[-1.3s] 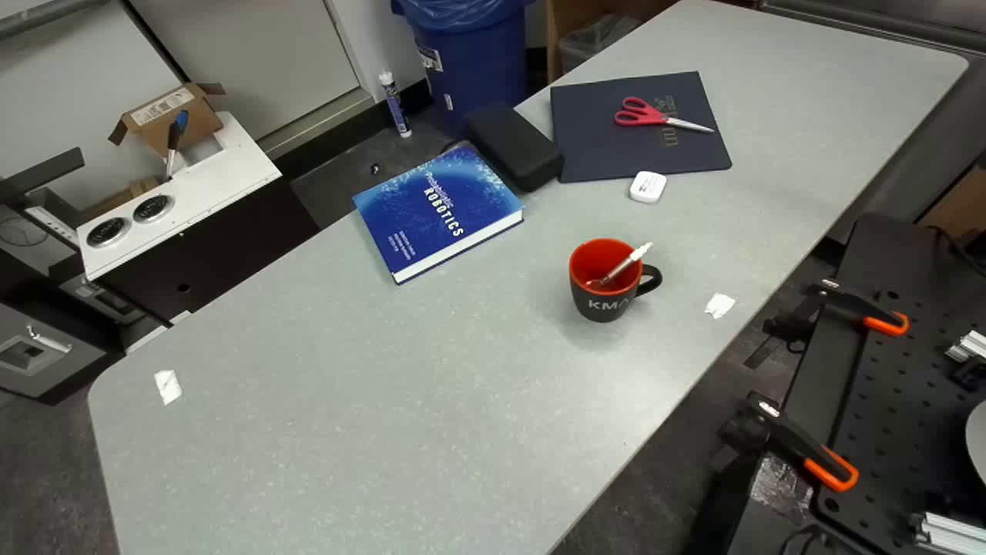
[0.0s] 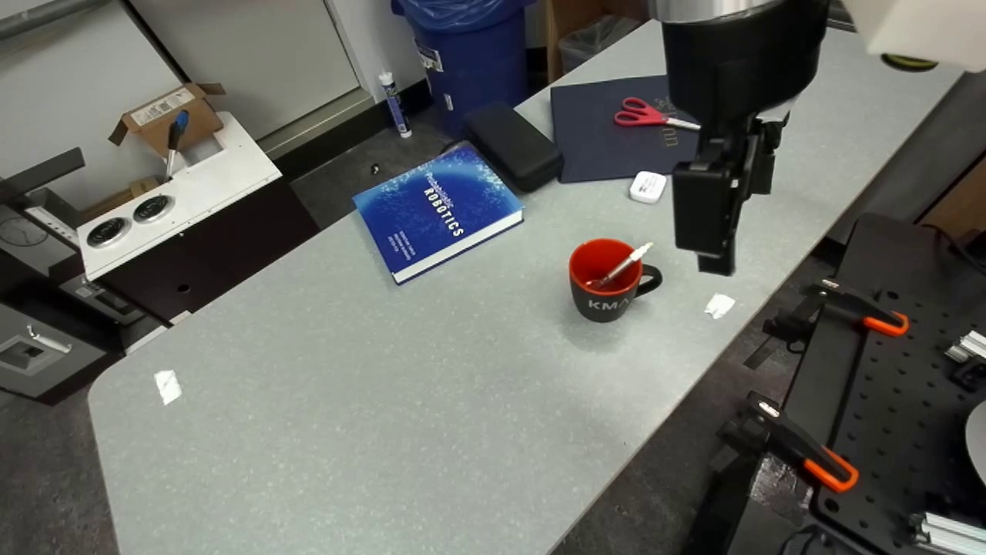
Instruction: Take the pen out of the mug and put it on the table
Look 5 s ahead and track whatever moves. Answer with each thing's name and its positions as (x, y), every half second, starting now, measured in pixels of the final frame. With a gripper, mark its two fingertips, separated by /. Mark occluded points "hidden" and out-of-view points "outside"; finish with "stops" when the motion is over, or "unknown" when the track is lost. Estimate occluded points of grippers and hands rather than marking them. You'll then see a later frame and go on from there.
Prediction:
grey and white pen: (619, 267) (619, 267) (619, 267) (619, 267) (622, 268) (611, 251) (611, 216) (658, 196) (659, 206) (648, 222) (638, 236)
black mug with red interior: (610, 279) (610, 279) (610, 279) (610, 279) (611, 282) (598, 270) stops
black robot gripper: (716, 270)/(760, 190) (706, 267)/(745, 193) (678, 267)/(715, 204) (642, 267)/(678, 218) (640, 265)/(652, 249) (637, 255)/(645, 246) (655, 230)/(662, 222) (698, 217)/(706, 209) (684, 222)/(701, 210) (654, 231)/(683, 214) (629, 239)/(667, 217)

